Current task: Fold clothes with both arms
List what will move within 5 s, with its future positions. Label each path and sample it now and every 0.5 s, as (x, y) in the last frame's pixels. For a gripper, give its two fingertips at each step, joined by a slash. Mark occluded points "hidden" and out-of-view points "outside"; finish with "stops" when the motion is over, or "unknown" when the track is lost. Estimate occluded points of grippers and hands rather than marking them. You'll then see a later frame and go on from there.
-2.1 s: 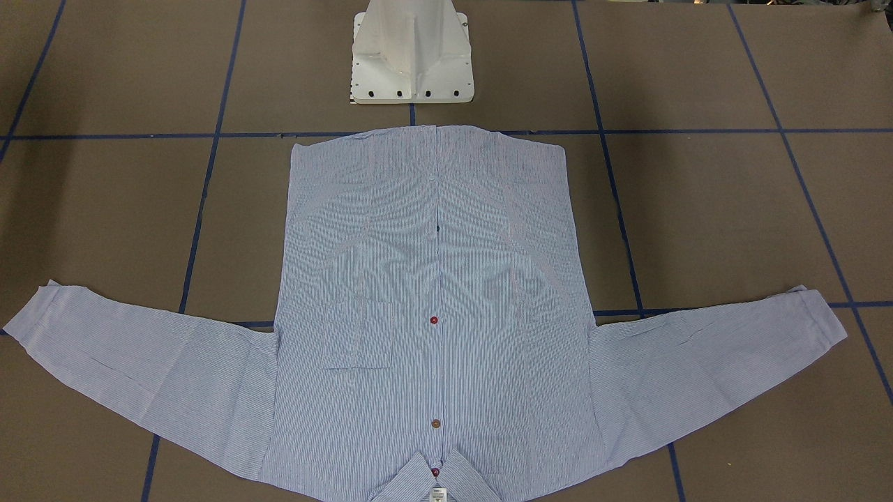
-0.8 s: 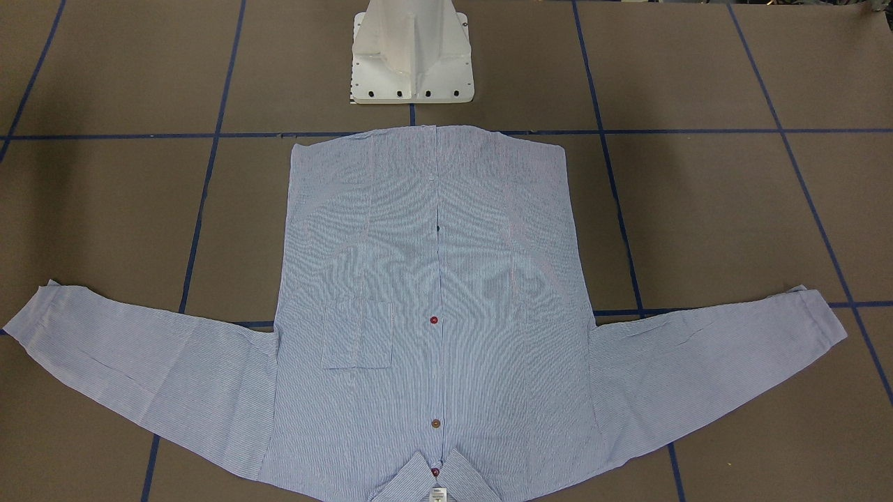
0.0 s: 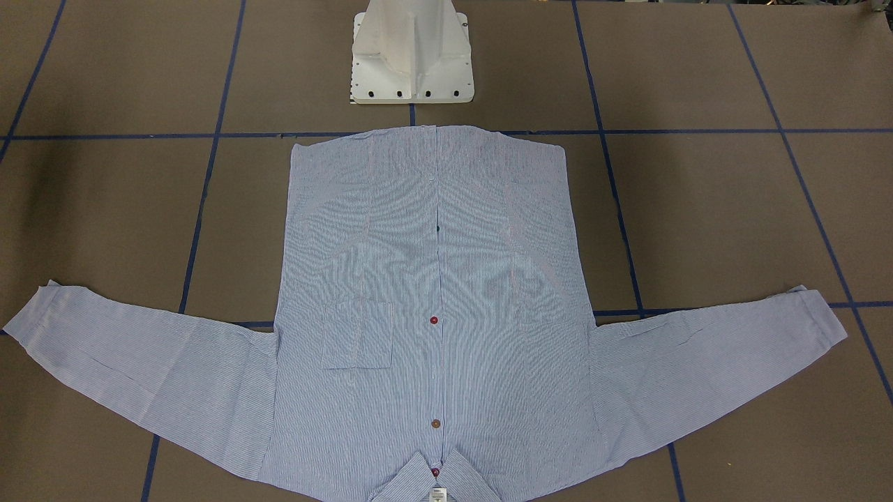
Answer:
light blue striped shirt: (433, 332) (433, 332) (433, 332) (433, 332) (433, 332) (433, 332) (433, 332) (433, 332) (439, 332) (452, 332) (464, 332)
robot's right gripper: outside (36, 287)/outside (47, 295)/(5, 297) (61, 291)/(22, 293) (63, 293)/(29, 294) (63, 292)/(31, 293) (60, 293)/(37, 293) (58, 293)/(57, 293) (105, 304)/(104, 304) (272, 316)/(270, 316) (401, 327)/(400, 327)

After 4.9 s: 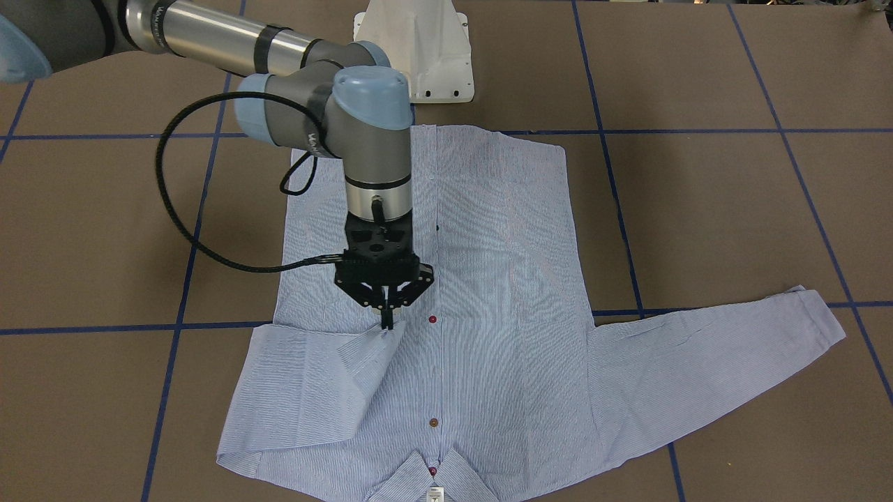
robot's left gripper: outside outside outside outside outside outside/(886, 250) (891, 283)/(847, 276) (857, 289)/(818, 284) (842, 300)/(813, 297) (828, 302)/(800, 299) (818, 300)/(803, 299)
robot's right gripper: (388, 326)/(387, 326) (469, 324)/(468, 324) (503, 320)/(479, 320) (533, 311)/(479, 311) (473, 304)/(410, 308) (287, 272)/(213, 287) (124, 222)/(44, 243) (95, 210)/(14, 231) stops

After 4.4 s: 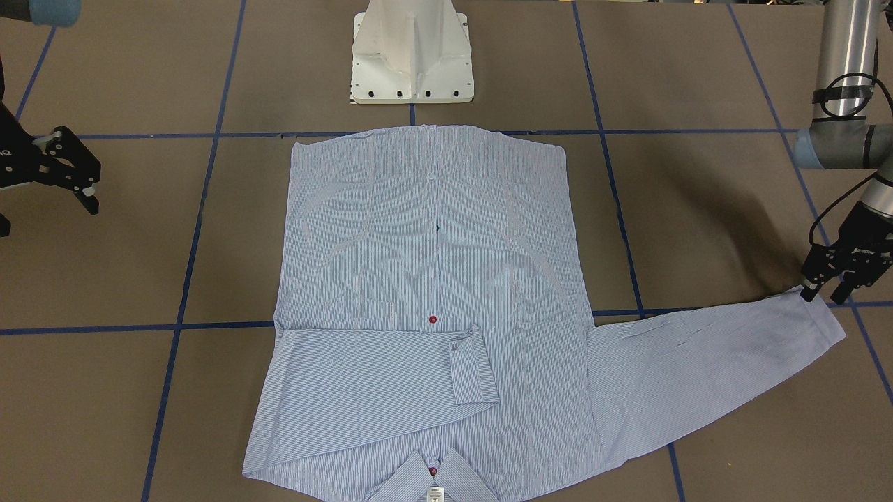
light blue striped shirt: (469, 330) (469, 330) (469, 330) (463, 330) (453, 328) (444, 326) (436, 324) stops
robot's left gripper: (831, 302)/(802, 299) (822, 301)/(801, 299) (802, 298)/(802, 298) (777, 309)/(776, 308) (687, 350)/(686, 350) (541, 354)/(541, 354) (423, 334)/(423, 334) (368, 321)/(367, 321) (353, 298)/(340, 296) (380, 277)/(327, 266) (483, 217)/(433, 198)
robot's right gripper: (94, 212)/(13, 232) (94, 211)/(13, 231) (94, 211)/(13, 230) (94, 210)/(13, 230) (95, 211)/(14, 230) (95, 212)/(14, 231) (94, 212)/(13, 232) (92, 213)/(11, 232) (91, 213)/(10, 232) (129, 208)/(53, 222) (269, 173)/(209, 179)

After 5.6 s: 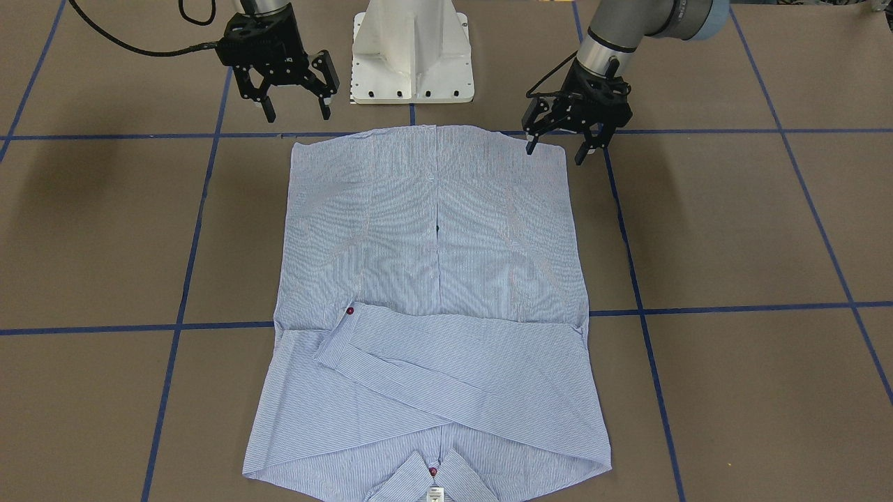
robot's left gripper: (576, 166)/(530, 155) (577, 154)/(536, 150) (577, 160)/(541, 159) (572, 160)/(543, 160) (570, 160)/(543, 160) (561, 160)/(550, 160) (554, 159)/(554, 159) (544, 158)/(544, 158) (539, 157)/(538, 157) stops
robot's right gripper: (326, 120)/(276, 123) (327, 115)/(277, 118) (328, 115)/(278, 118) (328, 115)/(278, 118) (328, 115)/(278, 118) (327, 115)/(277, 118) (325, 115)/(275, 118) (316, 120)/(272, 122) (313, 131)/(281, 130) (299, 141)/(279, 139) (297, 151)/(284, 149)

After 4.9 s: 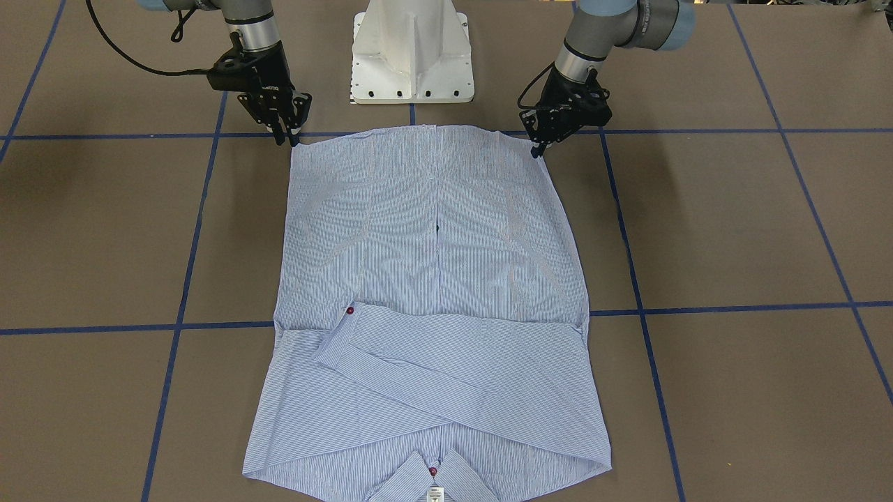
light blue striped shirt: (431, 322) (431, 322) (431, 322) (431, 322) (431, 322) (430, 321) (429, 320) (427, 275) (425, 211) (423, 235) (423, 263)
robot's left gripper: (536, 157)/(535, 157) (536, 157)/(536, 157) (536, 158)/(536, 158) (536, 158)/(536, 158) (537, 158)/(536, 158) (538, 158)/(537, 158) (536, 157)/(536, 157) (541, 114)/(540, 114) (557, 18)/(557, 18) (533, 116)/(533, 116) (555, 187)/(555, 187)
robot's right gripper: (297, 150)/(284, 149) (300, 150)/(287, 149) (301, 149)/(287, 148) (303, 147)/(290, 145) (304, 146)/(291, 145) (300, 146)/(295, 145) (297, 140)/(296, 140) (286, 81)/(285, 81) (274, 26)/(273, 26) (272, 65)/(271, 65) (264, 125)/(264, 125)

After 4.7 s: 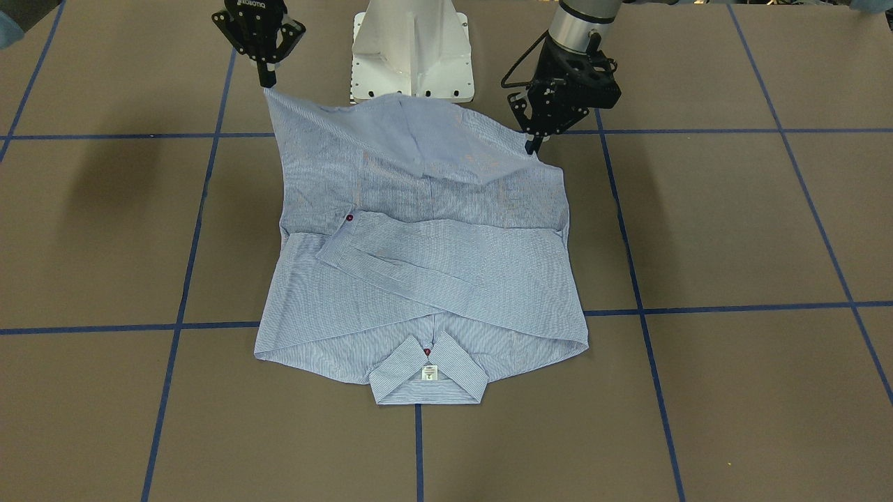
light blue striped shirt: (423, 251) (423, 268) (424, 285) stops
robot's left gripper: (531, 150)/(530, 150) (564, 201)/(564, 201) (571, 261)/(570, 262) (576, 320)/(575, 320) (580, 328)/(579, 328) (606, 319)/(572, 311) (627, 264)/(574, 246) (617, 236)/(568, 221) (582, 218)/(537, 207) (588, 216)/(545, 207) (588, 218)/(546, 210)
robot's right gripper: (270, 86)/(270, 86) (268, 151)/(267, 151) (270, 238)/(270, 238) (267, 289)/(267, 289) (265, 299)/(264, 298) (283, 299)/(251, 295) (278, 283)/(218, 281) (261, 272)/(202, 272) stops

